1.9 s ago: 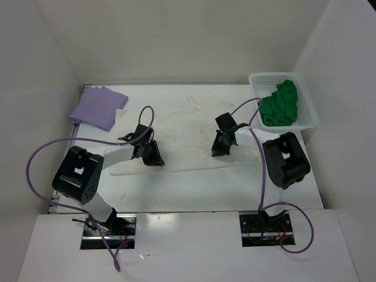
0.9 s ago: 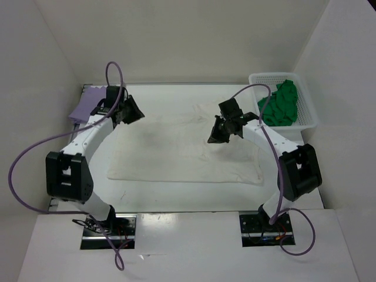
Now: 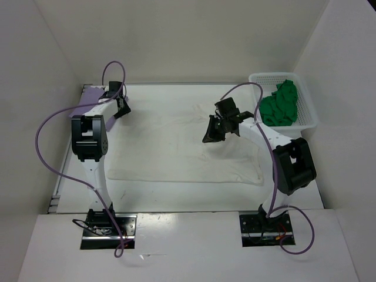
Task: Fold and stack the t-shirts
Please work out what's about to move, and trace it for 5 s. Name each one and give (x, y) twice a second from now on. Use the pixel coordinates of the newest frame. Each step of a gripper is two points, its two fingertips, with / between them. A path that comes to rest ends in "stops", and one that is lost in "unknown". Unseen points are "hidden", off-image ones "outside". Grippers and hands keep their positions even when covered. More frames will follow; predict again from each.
white t-shirt: (187, 145) (187, 145) (187, 145) (187, 145) (187, 145) (187, 145) (187, 145) (186, 152) (186, 156) stops
robot's left gripper: (120, 116)/(126, 113) (124, 114)/(124, 114) (124, 116)/(124, 116) (126, 116)/(126, 116) (126, 116)/(126, 116) (127, 116)/(127, 116) (124, 115)/(124, 115) (116, 122)/(116, 122) (115, 134)/(115, 134) (112, 144)/(114, 142) (112, 139)/(116, 135)
robot's right gripper: (203, 141)/(203, 141) (203, 124)/(208, 126) (212, 99)/(219, 101) (218, 94)/(225, 96) (220, 97)/(225, 99) (222, 97)/(222, 97) (223, 97)/(223, 97) (241, 118)/(241, 118) (245, 145)/(245, 145) (249, 155)/(249, 155) (234, 154)/(234, 154)

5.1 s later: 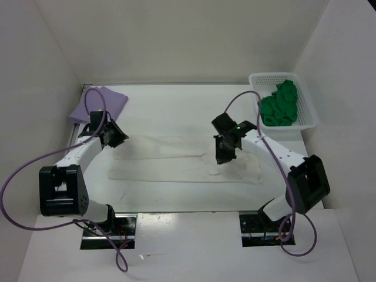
robot's left gripper: (124, 140)/(127, 137) (133, 145)/(137, 142) (131, 150)/(134, 147) (131, 149)/(134, 147) (131, 146)/(134, 144) (128, 145)/(131, 142) (140, 143)/(143, 140) (136, 147)/(140, 143) (129, 150)/(133, 146) (125, 145)/(129, 141) (132, 145)/(135, 142)
robot's right gripper: (219, 162)/(219, 162) (206, 169)/(211, 169) (208, 170)/(211, 170) (210, 170)/(210, 170) (204, 171)/(204, 171) (209, 157)/(212, 157) (253, 136)/(259, 140) (250, 142)/(251, 142) (251, 132)/(251, 132) (247, 124)/(253, 128) (231, 143)/(231, 143)

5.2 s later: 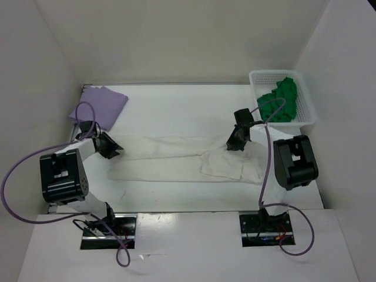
white t-shirt: (186, 159) (165, 140) (163, 138) (163, 137) (164, 134) (166, 131) (166, 130) (177, 133) (191, 138) stops
robot's left gripper: (120, 152)/(123, 148) (121, 153)/(124, 148) (125, 152)/(129, 149) (129, 147)/(132, 143) (129, 147)/(134, 143) (141, 149)/(146, 145) (135, 143)/(141, 139) (135, 146)/(142, 142) (149, 165)/(158, 163) (152, 185)/(159, 183) (153, 192)/(163, 189)
robot's right gripper: (228, 149)/(228, 149) (200, 109)/(200, 109) (188, 85)/(193, 87) (212, 124)/(212, 124) (221, 116)/(221, 116) (214, 106)/(219, 108) (162, 165)/(170, 166) (168, 164)/(168, 164) (208, 164)/(215, 168) (208, 186)/(215, 191) (207, 196)/(212, 200)

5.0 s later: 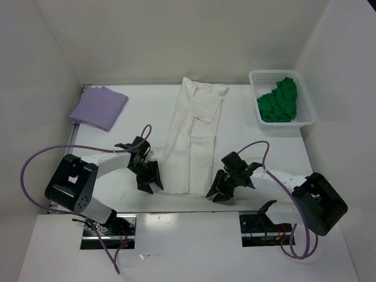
white t-shirt: (193, 140) (193, 140) (192, 142) (193, 141) (195, 131) (196, 124) stops
robot's left gripper: (153, 192)/(163, 189) (157, 191)/(164, 188) (163, 190)/(163, 190) (159, 195)/(159, 195) (169, 143)/(169, 143) (173, 128)/(173, 128) (168, 124)/(173, 119) (189, 149)/(191, 147) (182, 155)/(184, 154) (177, 158)/(181, 156) (170, 153)/(175, 150)
robot's right gripper: (207, 196)/(212, 200) (204, 190)/(212, 195) (207, 194)/(207, 194) (211, 199)/(211, 199) (219, 150)/(219, 150) (220, 131)/(220, 131) (220, 124)/(224, 127) (208, 120)/(208, 120) (194, 135)/(194, 135) (190, 110)/(190, 110) (203, 129)/(203, 129)

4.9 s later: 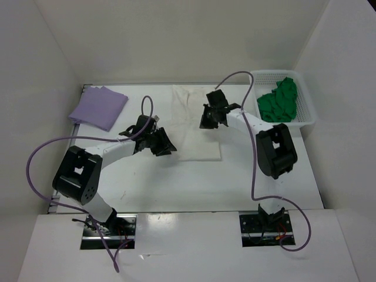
white t-shirt: (195, 124) (195, 124) (193, 130) (193, 133) (193, 130) (195, 119) (195, 118) (193, 121) (187, 144) stops
robot's left gripper: (171, 152)/(176, 150) (169, 160)/(174, 157) (171, 159)/(171, 159) (160, 160)/(160, 160) (171, 113)/(171, 113) (167, 98)/(172, 93) (190, 119)/(194, 116) (180, 135)/(183, 133) (171, 149)/(175, 146) (168, 130)/(172, 127) (153, 129)/(163, 122)
robot's right gripper: (201, 127)/(201, 127) (217, 154)/(223, 158) (217, 159)/(217, 159) (215, 170)/(215, 170) (217, 114)/(217, 114) (215, 100)/(217, 101) (216, 107)/(216, 107) (207, 132)/(207, 132) (204, 151)/(204, 151) (198, 130)/(198, 130) (197, 123)/(203, 126)

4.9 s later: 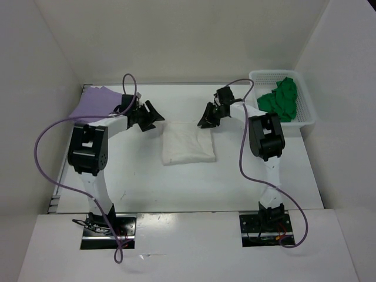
white t-shirt: (188, 143) (188, 143) (190, 131) (144, 90) (113, 106) stops
green t-shirt: (279, 103) (279, 103) (279, 103) (279, 103) (279, 103) (279, 103) (278, 104) (276, 100) (259, 72) (192, 110) (184, 143)
robot's left gripper: (156, 126)/(164, 120) (157, 145)/(168, 139) (184, 129)/(184, 129) (125, 87)/(128, 83) (94, 127)/(97, 111) (159, 131)/(166, 126) (160, 148)/(169, 143) (161, 151)/(170, 147) (164, 128)/(172, 123) (127, 122)/(133, 112) (142, 138)/(150, 132)
robot's right gripper: (198, 125)/(201, 127) (201, 114)/(209, 118) (211, 121)/(219, 125) (214, 119)/(222, 124) (217, 121)/(221, 124) (257, 84)/(263, 89) (273, 98)/(283, 105) (272, 98)/(272, 98) (269, 28)/(269, 28) (228, 55)/(229, 56) (221, 142)/(223, 143)

